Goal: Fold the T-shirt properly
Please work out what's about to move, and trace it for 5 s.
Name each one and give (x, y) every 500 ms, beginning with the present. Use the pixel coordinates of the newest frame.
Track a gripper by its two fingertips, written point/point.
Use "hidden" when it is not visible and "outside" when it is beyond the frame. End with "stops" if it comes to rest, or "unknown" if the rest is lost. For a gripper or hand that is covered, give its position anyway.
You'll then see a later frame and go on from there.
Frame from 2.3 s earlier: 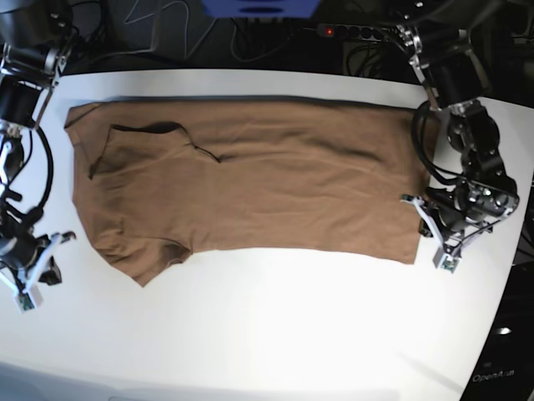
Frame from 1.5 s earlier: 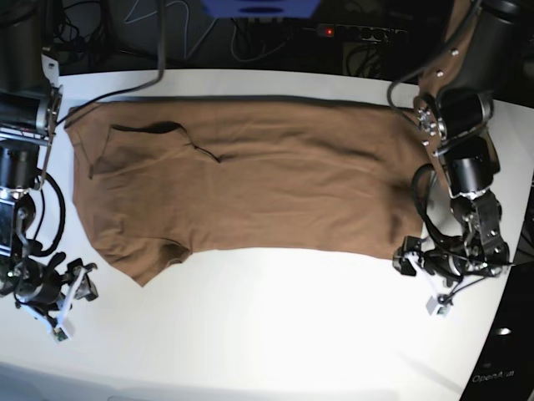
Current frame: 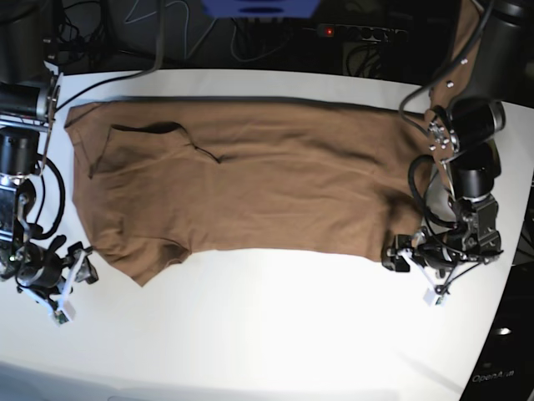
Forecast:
robot's left gripper: (411, 257)/(386, 255) (430, 254)/(406, 254) (421, 255)/(397, 256) (409, 258)/(385, 257) (403, 254)/(390, 254) (397, 251)/(395, 251) (397, 251)/(396, 251) (406, 258)/(404, 259) (419, 250)/(417, 250) (416, 239)/(414, 239) (413, 238)/(411, 239)
robot's right gripper: (94, 279)/(72, 288) (95, 280)/(72, 290) (95, 281)/(73, 290) (96, 281)/(73, 290) (97, 275)/(74, 284) (97, 269)/(75, 279) (98, 269)/(75, 278) (97, 269)/(75, 278) (98, 280)/(75, 289) (120, 274)/(99, 282) (130, 266)/(109, 274)

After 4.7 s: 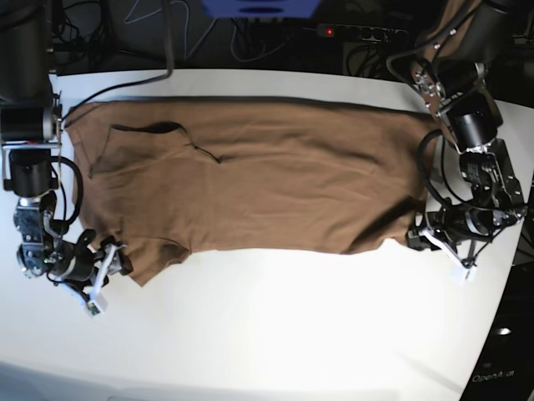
brown T-shirt: (243, 177) (243, 177) (243, 177) (243, 178) (243, 177) (239, 171) (237, 170) (240, 161) (241, 153) (228, 150) (217, 150)
robot's left gripper: (413, 240)/(411, 240) (413, 234)/(411, 234) (413, 235)/(411, 235) (419, 239)/(417, 239) (416, 223)/(414, 223) (415, 218)/(413, 218) (409, 213)/(407, 213) (419, 198)/(418, 198) (417, 183)/(415, 182) (429, 187)/(427, 187) (428, 177)/(426, 177)
robot's right gripper: (129, 271)/(107, 280) (131, 261)/(110, 269) (126, 264)/(125, 265) (124, 263)/(123, 263) (123, 251)/(122, 252) (102, 242)/(101, 242) (109, 229)/(108, 230) (98, 195)/(97, 196) (81, 175)/(80, 176) (56, 177)/(54, 178) (38, 171)/(36, 172)

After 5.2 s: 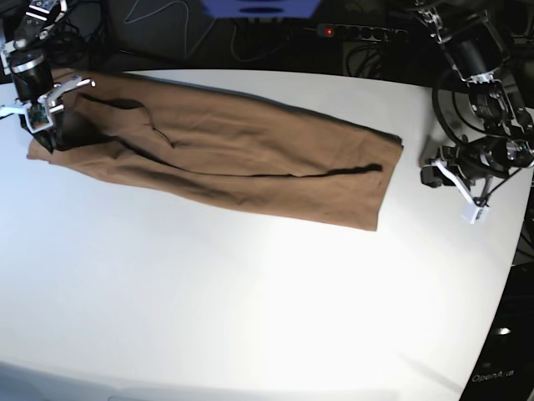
brown T-shirt: (214, 150) (214, 150) (213, 148) (213, 148) (212, 147) (210, 146) (209, 139) (211, 138) (213, 140) stops
robot's left gripper: (427, 178)/(426, 177) (424, 181)/(423, 181) (409, 205)/(408, 204) (349, 224)/(348, 224) (358, 202)/(356, 202) (360, 200)/(358, 200) (362, 200)/(361, 200) (363, 198)/(362, 198) (367, 197)/(366, 196) (368, 196)/(367, 196) (374, 194)/(373, 194)
robot's right gripper: (50, 154)/(49, 155) (50, 141)/(48, 142) (60, 113)/(58, 114) (61, 114)/(59, 115) (52, 127)/(50, 127) (46, 124)/(45, 125) (30, 92)/(28, 92) (38, 84)/(37, 84) (73, 86)/(71, 86) (101, 95)/(76, 97) (73, 100)/(48, 99)

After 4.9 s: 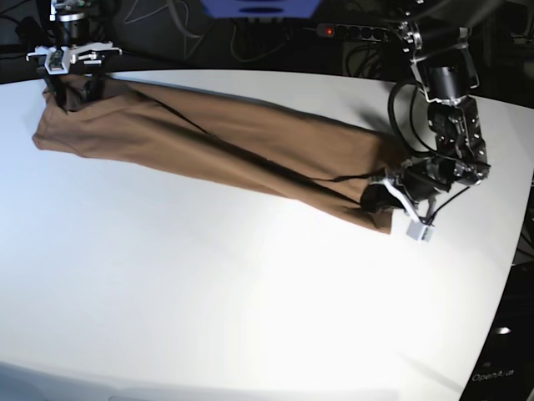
brown T-shirt: (214, 144) (216, 141) (218, 142) (222, 142) (227, 140) (230, 135) (234, 132) stops
robot's left gripper: (372, 195)/(371, 195) (377, 193)/(376, 192) (377, 192)/(376, 192) (378, 189)/(377, 189) (382, 174)/(381, 174) (389, 164)/(388, 164) (391, 159)/(390, 159) (384, 188)/(383, 188) (382, 210)/(381, 209) (400, 154)/(399, 154) (394, 139)/(393, 139)
robot's right gripper: (78, 102)/(53, 101) (62, 96)/(38, 94) (30, 95)/(7, 88) (15, 107)/(14, 106) (37, 110)/(36, 110) (36, 122)/(35, 121) (40, 122)/(40, 122) (42, 124)/(42, 123) (33, 126)/(32, 126) (7, 125)/(6, 125) (22, 126)/(22, 126)

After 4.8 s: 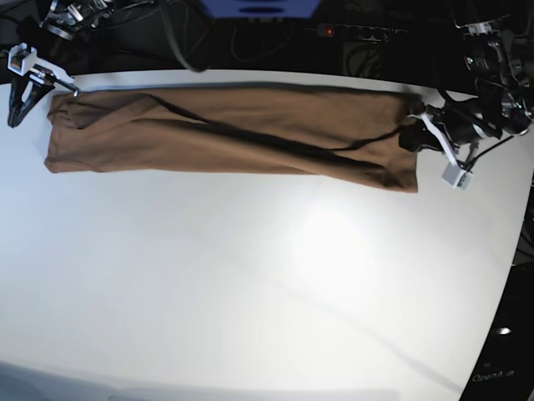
brown T-shirt: (234, 132) (234, 132) (234, 132) (234, 133) (234, 136) (239, 144) (238, 146) (232, 155) (228, 164) (227, 175) (227, 177)
robot's left gripper: (404, 142)/(403, 141) (379, 142)/(378, 141) (380, 143)/(379, 142) (374, 144)/(373, 144) (374, 144)/(373, 143) (372, 144)/(370, 144) (379, 140)/(377, 139) (368, 154)/(367, 153) (360, 167)/(358, 167) (370, 173)/(369, 172) (373, 179)/(372, 179)
robot's right gripper: (7, 120)/(6, 120) (29, 124)/(28, 124) (45, 117)/(44, 117) (58, 122)/(57, 121) (68, 136)/(67, 135) (73, 161)/(72, 161) (73, 161)/(72, 161) (72, 162)/(71, 161) (69, 165)/(68, 165) (56, 178)/(55, 178) (56, 177)/(55, 177)

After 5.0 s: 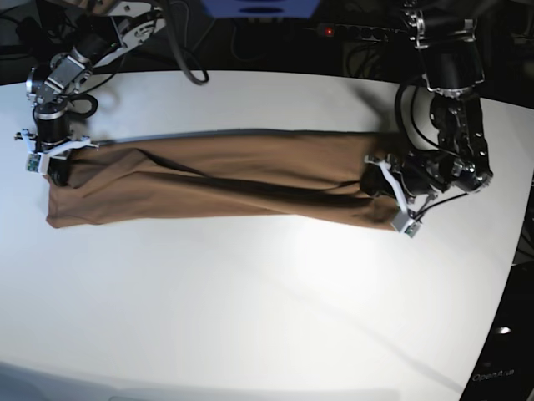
brown T-shirt: (227, 177) (226, 177) (227, 177) (227, 177) (226, 177) (226, 177) (226, 177) (225, 177) (225, 177) (223, 177) (206, 174)
robot's left gripper: (373, 179)/(372, 179) (401, 177)/(400, 176) (432, 176)/(427, 174) (445, 186)/(418, 183) (447, 180)/(428, 178) (424, 179)/(407, 178) (407, 175)/(391, 174) (392, 168)/(378, 167) (366, 166)/(353, 165) (359, 159)/(358, 159) (323, 170)/(322, 170)
robot's right gripper: (56, 177)/(55, 177) (56, 177)/(55, 176) (55, 175)/(55, 175) (56, 174)/(55, 174) (55, 172)/(54, 172) (55, 172)/(54, 172) (55, 172)/(54, 172) (55, 170)/(54, 170) (55, 169)/(54, 169) stops

